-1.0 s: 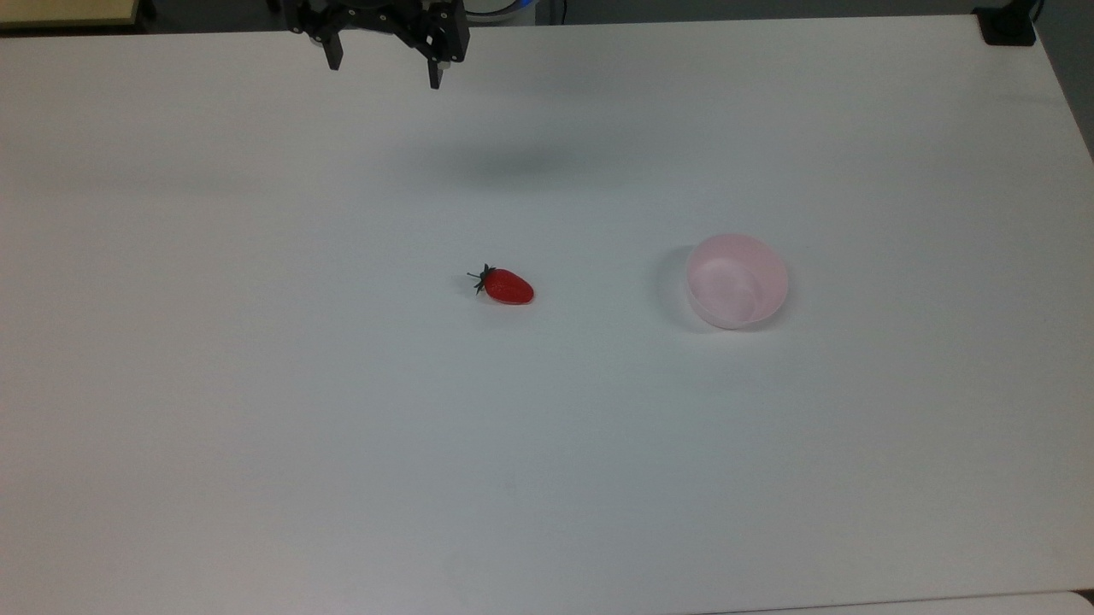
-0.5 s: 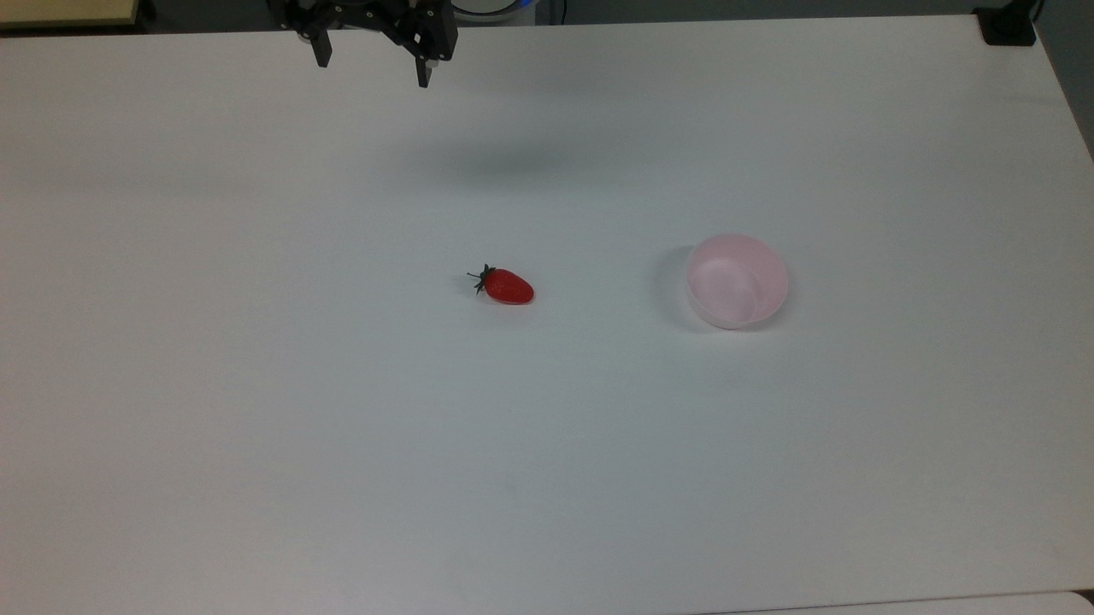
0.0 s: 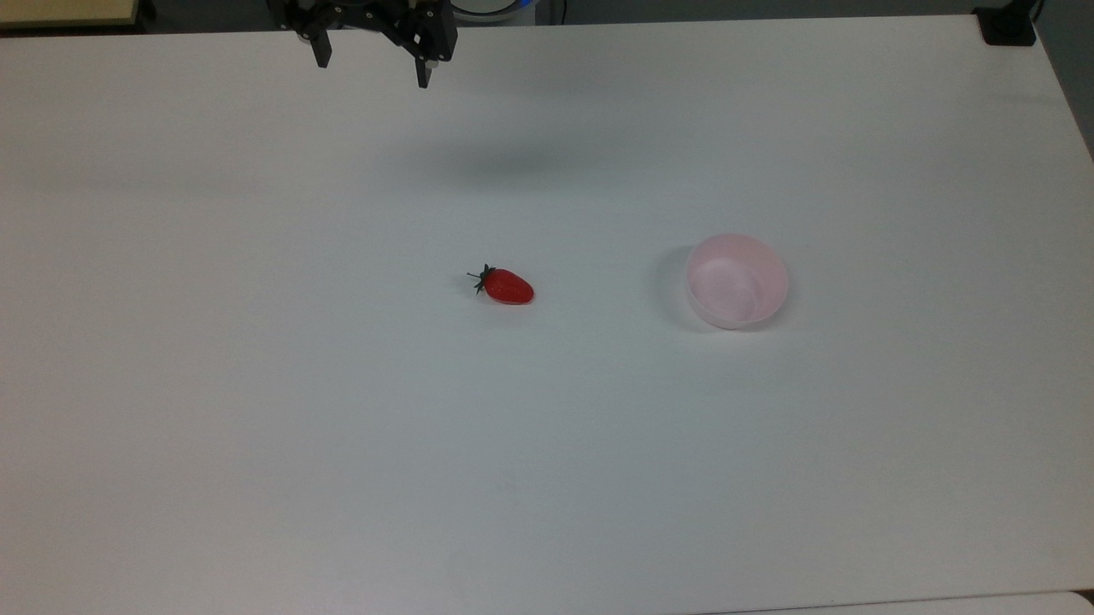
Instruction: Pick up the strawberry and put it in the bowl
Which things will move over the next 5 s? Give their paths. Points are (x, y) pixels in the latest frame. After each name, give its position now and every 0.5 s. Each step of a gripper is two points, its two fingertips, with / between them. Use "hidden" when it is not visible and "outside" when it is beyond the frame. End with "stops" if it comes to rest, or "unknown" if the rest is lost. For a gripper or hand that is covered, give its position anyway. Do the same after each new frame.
red strawberry: (504, 285) (504, 285) (504, 285) (504, 285) (504, 285) (504, 285) (505, 283) (507, 281) (509, 281) (522, 279) (588, 268)
gripper: (332, 61)/(421, 80) (348, 106)/(435, 123) (404, 169)/(488, 167) (443, 260)/(516, 233) (481, 293)/(539, 261) (500, 294)/(530, 276) (499, 290)/(530, 272) (492, 283)/(535, 262) (496, 280)/(530, 265) (497, 277)/(528, 264) (573, 270)/(607, 260)

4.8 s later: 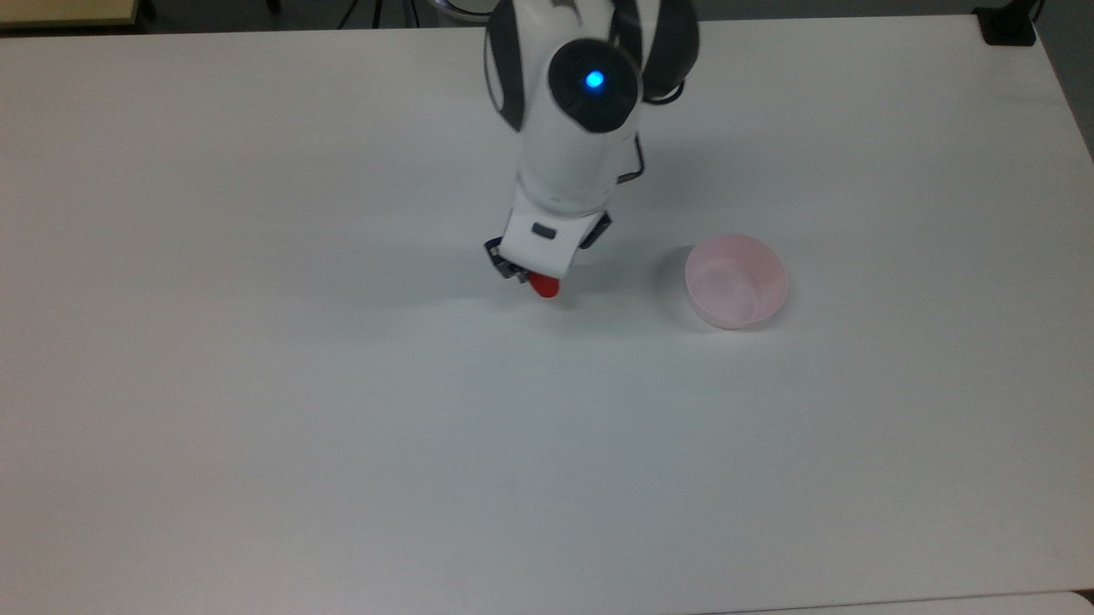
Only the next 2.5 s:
red strawberry: (540, 278) (670, 251) (712, 273) (729, 289) stops
gripper: (525, 275)/(558, 264) (651, 253)/(684, 243) (715, 272)/(749, 262) (711, 275)/(773, 258) (564, 193)/(647, 192) (418, 103)/(508, 114)

